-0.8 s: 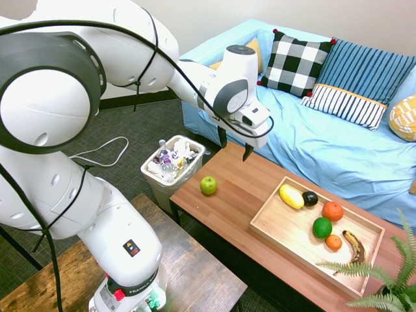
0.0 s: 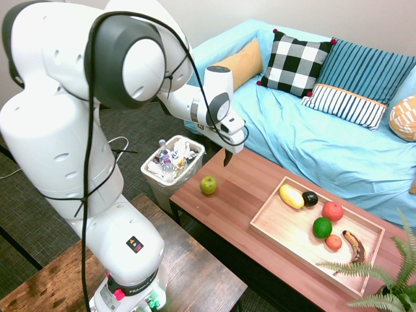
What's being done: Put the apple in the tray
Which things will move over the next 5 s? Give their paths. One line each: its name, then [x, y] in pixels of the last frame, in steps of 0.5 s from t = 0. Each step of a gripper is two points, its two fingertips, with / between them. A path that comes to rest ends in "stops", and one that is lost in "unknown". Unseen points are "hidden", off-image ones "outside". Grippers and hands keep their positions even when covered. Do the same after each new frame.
green apple: [208, 185] [208, 185] [208, 185] [208, 185] [208, 185] [221, 173] [264, 173] [291, 201] [292, 209] [293, 217] [293, 222]
robot gripper: [208, 154]/[225, 166] [201, 169]/[217, 180] [199, 177]/[214, 188] [200, 182]/[213, 192] [202, 183]/[214, 191] [215, 170]/[227, 179] [259, 170]/[271, 181] [286, 198]/[297, 210] [287, 206]/[297, 218] [288, 213]/[298, 226] [289, 219]/[298, 231]

